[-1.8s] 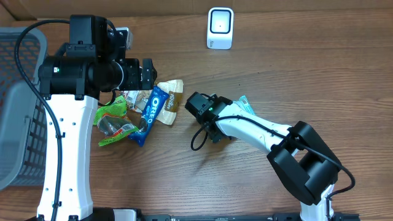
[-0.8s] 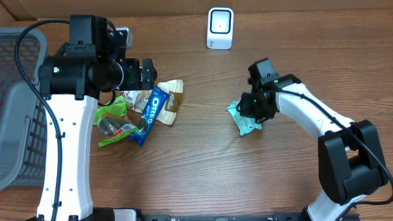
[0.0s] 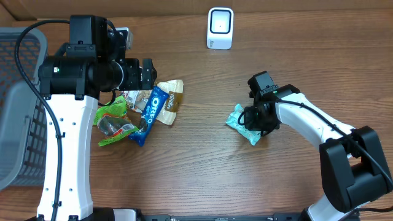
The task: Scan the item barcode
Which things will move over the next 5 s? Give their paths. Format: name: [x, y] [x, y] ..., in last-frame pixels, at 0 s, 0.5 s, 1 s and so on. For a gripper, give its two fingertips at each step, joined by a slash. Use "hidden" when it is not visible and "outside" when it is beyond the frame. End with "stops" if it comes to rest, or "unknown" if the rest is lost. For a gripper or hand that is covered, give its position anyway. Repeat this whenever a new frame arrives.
teal snack packet: [246, 124] [264, 122] [264, 122] [264, 122] [264, 122] [264, 122] [264, 122] [263, 121] [260, 121] [257, 121] [255, 121]
robot's right gripper: [251, 128]/[257, 128] [269, 115]/[279, 118] [285, 111]/[294, 118] [276, 129]/[288, 139] [276, 128]/[288, 139] [272, 130]/[283, 142] [269, 122]/[278, 132] [273, 115]/[286, 121] [267, 116]/[278, 122] [261, 120]/[270, 126] [265, 125]/[266, 126]

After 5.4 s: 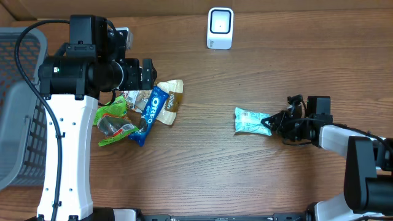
teal snack packet: [254, 122] [250, 121] [251, 99] [254, 86] hidden hidden [239, 31] [232, 21] [223, 9] [227, 12] [229, 13]
robot's right gripper: [263, 125]/[263, 125] [260, 118]/[260, 118] [262, 93]/[262, 93] [265, 84]/[265, 84] [258, 78]/[258, 78] [246, 52]/[246, 52] [240, 31]/[240, 31] [237, 18]/[238, 18] [225, 9]/[225, 9] [228, 12]/[228, 11] [228, 12]/[228, 11]

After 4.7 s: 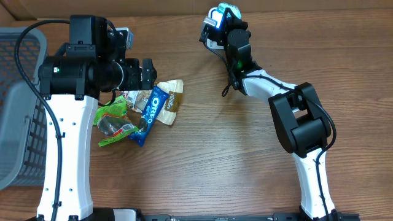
teal snack packet: [229, 13] [229, 13] [229, 17] [244, 34] [286, 84] [321, 104] [327, 106] [333, 109] stops
beige and brown snack pouch: [154, 100] [154, 100] [154, 100] [154, 100] [154, 100] [154, 100] [154, 100] [154, 100] [154, 100] [151, 98] [147, 94]
robot's right gripper: [228, 12]/[228, 12] [227, 12]/[227, 12] [227, 13]/[227, 13] [245, 33]/[245, 33] [305, 78]/[305, 78] [345, 104]/[350, 114] [308, 81]/[319, 95] [205, 70]/[218, 77] [158, 102]/[170, 104] [150, 113]/[165, 113] [151, 113]/[165, 113]

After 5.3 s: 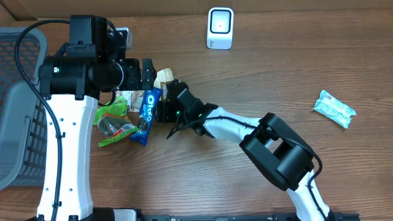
blue Oreo pack: [146, 115] [145, 117] [153, 115] [176, 111] [200, 111] [221, 108] [233, 107] stops
beige and brown snack pouch: [147, 94] [147, 93] [152, 89] [168, 83] [178, 79] [178, 79] [178, 79] [171, 81] [160, 84] [155, 85] [155, 85]
robot's right gripper: [152, 111]/[166, 111] [139, 116]/[152, 113] [150, 118]/[151, 118] [186, 112]/[186, 112] [213, 103]/[213, 103] [222, 105]/[238, 104] [197, 59]/[212, 57] [187, 71]/[199, 73] [173, 94]/[181, 96] [234, 82]/[249, 89] [224, 116]/[237, 117]

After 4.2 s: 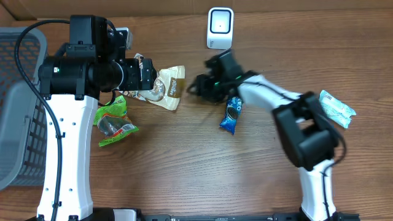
blue Oreo pack: [233, 107] [233, 106] [233, 106] [233, 106] [216, 103] [215, 102] [226, 114] stops
robot's right gripper: [193, 90]/[203, 94] [234, 94]/[247, 98] [226, 118]/[239, 118] [232, 119]/[237, 119] [225, 123]/[228, 123] [217, 107]/[219, 107] [232, 124]/[236, 128] [238, 111]/[246, 118] [217, 101]/[227, 99] [219, 112]/[227, 109] [226, 110]/[228, 110]

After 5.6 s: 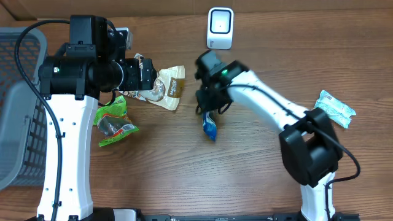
blue Oreo pack: [209, 114] [218, 114] [227, 120] [230, 118] [230, 118] [235, 116] [246, 109] stops
robot's right gripper: [206, 107]/[206, 107] [215, 106]/[215, 106] [227, 114]/[235, 115] [243, 98]/[256, 98] [219, 97]/[235, 88] [225, 99]/[228, 98] [254, 88]/[266, 93] [258, 92]/[270, 94] [261, 73]/[276, 73] [255, 66]/[275, 73] [248, 86]/[269, 92]

